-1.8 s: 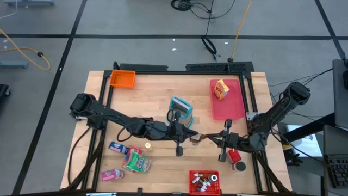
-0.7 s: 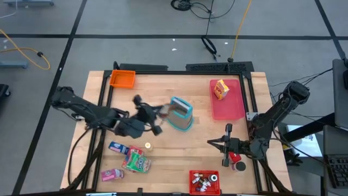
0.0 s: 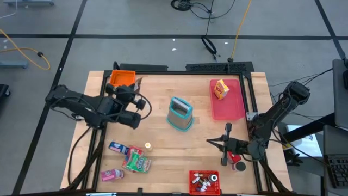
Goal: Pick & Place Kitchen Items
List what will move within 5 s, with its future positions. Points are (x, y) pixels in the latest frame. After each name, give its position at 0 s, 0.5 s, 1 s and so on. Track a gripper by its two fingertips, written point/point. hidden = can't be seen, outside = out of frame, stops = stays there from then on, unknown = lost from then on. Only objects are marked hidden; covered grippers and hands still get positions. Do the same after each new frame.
small brown packet: (138, 85) (128, 84) (126, 79) (124, 75) (127, 75) (128, 78) (128, 79) hidden hidden hidden (128, 79)
robot's left gripper: (135, 84)/(135, 84) (125, 81)/(125, 81) (125, 73)/(125, 73) (122, 70)/(122, 70) (125, 70)/(125, 70) (129, 71)/(131, 72) (130, 71)/(135, 72) (135, 71)/(139, 73) (141, 80)/(145, 82) (142, 84)/(146, 87) (142, 85)/(146, 88)
robot's right gripper: (206, 140)/(206, 140) (205, 137)/(205, 137) (204, 134)/(204, 134) (203, 132)/(203, 132) (202, 127)/(202, 127) (201, 126)/(201, 126) (201, 126)/(201, 126) (205, 130)/(205, 130) (214, 148)/(214, 143) (226, 154)/(226, 150) (234, 155)/(236, 151)

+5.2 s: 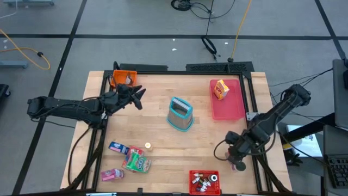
robot's right gripper: (235, 155)/(238, 150) (234, 158)/(238, 152) (235, 158)/(239, 152) (235, 164)/(239, 160) (237, 163)/(240, 160) (235, 156)/(238, 153) (233, 156)/(239, 150) (236, 159)/(242, 154) (234, 160)/(240, 155) (225, 148)/(231, 142) (225, 152)/(229, 146)

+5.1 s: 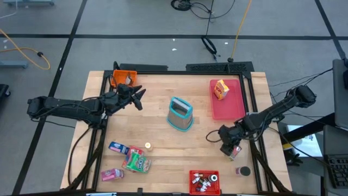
robot's right gripper: (225, 152)/(229, 146) (221, 147)/(226, 142) (226, 152)/(231, 148) (235, 159)/(238, 157) (233, 154)/(233, 154) (233, 161)/(233, 161) (229, 165)/(229, 165) (232, 161)/(229, 156) (235, 158)/(229, 148) (237, 157)/(231, 148) (237, 154)/(232, 147)

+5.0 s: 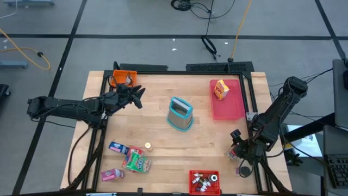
clear container with red lid: (233, 152) (231, 145) (224, 138) (209, 130) (195, 126) (182, 117) (174, 116) (171, 118) (170, 122) stops
robot's left gripper: (142, 86)/(145, 88) (142, 86)/(145, 88) (145, 89)/(148, 92) (148, 92)/(150, 96) (150, 97)/(150, 102) (150, 103)/(148, 107) (152, 109)/(151, 112) (159, 113)/(156, 115) (168, 121)/(166, 123) stops
robot's right gripper: (237, 154)/(232, 147) (235, 151)/(232, 145) (227, 139)/(226, 133) (211, 132)/(210, 125) (197, 129)/(196, 122) (182, 121)/(182, 116) (175, 117)/(174, 116) (173, 122)/(172, 121) (173, 123)/(171, 123) (173, 125)/(171, 125) (172, 122)/(170, 122)

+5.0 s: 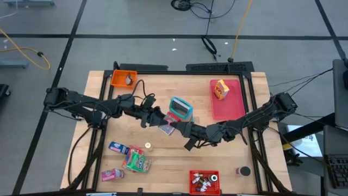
clear container with red lid: (169, 124) (169, 124) (170, 121) (160, 120) (149, 114) (141, 90) (128, 84) (115, 78) (113, 78) (116, 75) (120, 73)
robot's left gripper: (170, 121)/(168, 124) (170, 122)/(168, 125) (170, 120)/(168, 123) (165, 115)/(163, 119) (150, 107)/(148, 112) (138, 87)/(140, 91) (125, 78)/(130, 80) (113, 76)/(119, 77) (111, 77)/(117, 77) (113, 73)/(119, 73) (119, 70)/(124, 71)
robot's right gripper: (172, 122)/(170, 122) (171, 121)/(170, 121) (173, 117)/(171, 117) (173, 115)/(172, 114) (180, 105)/(179, 102) (180, 106)/(180, 102) (181, 103)/(183, 98) (184, 99)/(187, 94) (185, 98)/(189, 93) (188, 97)/(192, 92) (188, 97)/(192, 92)

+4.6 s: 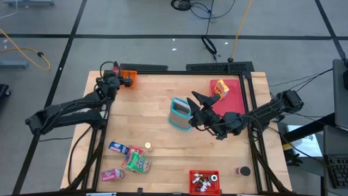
clear container with red lid: (117, 75) (120, 73) (123, 71) (124, 71) (124, 73) (123, 77) stops
robot's left gripper: (115, 72)/(120, 72) (120, 71)/(125, 71) (122, 69)/(127, 70) (123, 68)/(128, 68) (123, 67)/(131, 68) (126, 68)/(134, 69) (141, 75)/(146, 80) (149, 100)/(148, 108) (148, 124)/(145, 133) (141, 141)/(137, 148) (135, 145)/(132, 153)
robot's right gripper: (187, 97)/(192, 92) (188, 97)/(192, 92) (188, 97)/(192, 92) (187, 97)/(192, 92) (187, 97)/(192, 91) (187, 97)/(192, 91) (187, 99)/(192, 93) (188, 105)/(193, 99) (188, 108)/(193, 101) stops

